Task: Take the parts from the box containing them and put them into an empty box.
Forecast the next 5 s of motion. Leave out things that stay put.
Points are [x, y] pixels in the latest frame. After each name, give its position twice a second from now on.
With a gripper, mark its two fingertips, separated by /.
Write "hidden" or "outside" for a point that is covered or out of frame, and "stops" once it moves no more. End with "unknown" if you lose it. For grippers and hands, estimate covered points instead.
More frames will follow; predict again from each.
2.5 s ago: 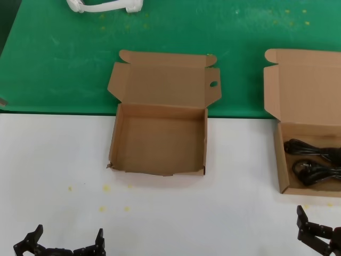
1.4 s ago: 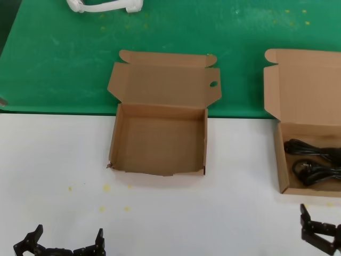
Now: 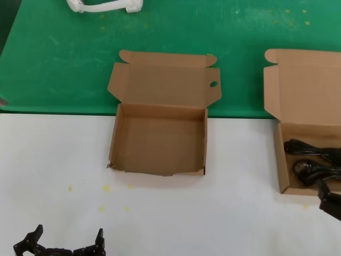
right gripper: [320, 180]/[340, 168] [315, 173]/[340, 159] [312, 168]/[340, 152] [316, 168]/[340, 149] [327, 170]/[340, 147] [318, 166]/[340, 140] [310, 162]/[340, 133] [309, 158]/[340, 125] [316, 159]/[340, 125] [324, 170]/[340, 134] [325, 177]/[340, 140]

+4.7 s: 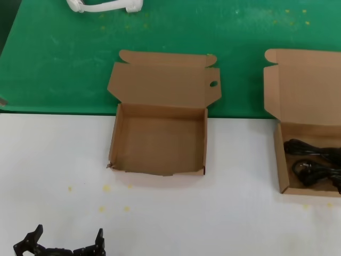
coiled black power cable: [321, 172] [321, 172] [321, 172] [321, 170] [319, 165] [319, 162] stops
coiled black power cable: [316, 151] [316, 151] [316, 151] [316, 150] [317, 146] stops
right gripper: [328, 174]/[340, 138] [324, 179]/[340, 141] [321, 178]/[340, 139] [319, 171]/[336, 135] [318, 167]/[329, 141] [321, 163]/[326, 146] [321, 163]/[325, 149] [321, 164]/[326, 148] [321, 164]/[326, 147] [312, 165]/[323, 145] [309, 166]/[320, 145]

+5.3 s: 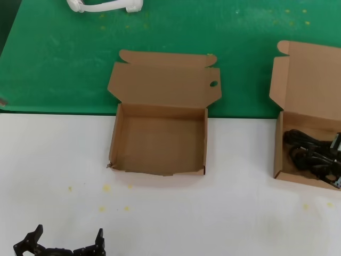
coiled black power cable: [318, 161] [317, 158] [317, 152] [316, 128] [264, 105] [184, 117] [149, 132] [157, 124] [153, 139] [158, 139] [158, 139]
right gripper: [307, 167]/[318, 146] [313, 161]/[317, 148] [315, 155]/[317, 146] [312, 130]/[315, 123] [257, 104]/[260, 94] [177, 114]/[180, 105] [144, 130]/[147, 122] [150, 122]/[152, 114] [148, 123]/[152, 111] [169, 116]/[187, 90] [215, 101]/[255, 71]

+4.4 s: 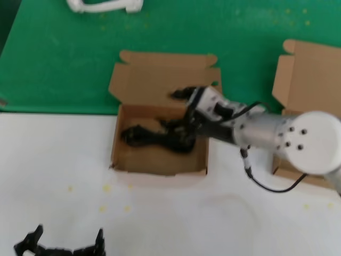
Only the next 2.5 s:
right gripper: [158, 120]/[170, 95] [215, 98]/[253, 68] [216, 112]/[263, 80] [226, 130]/[276, 103] [241, 150]/[295, 130] [253, 162]/[309, 147]

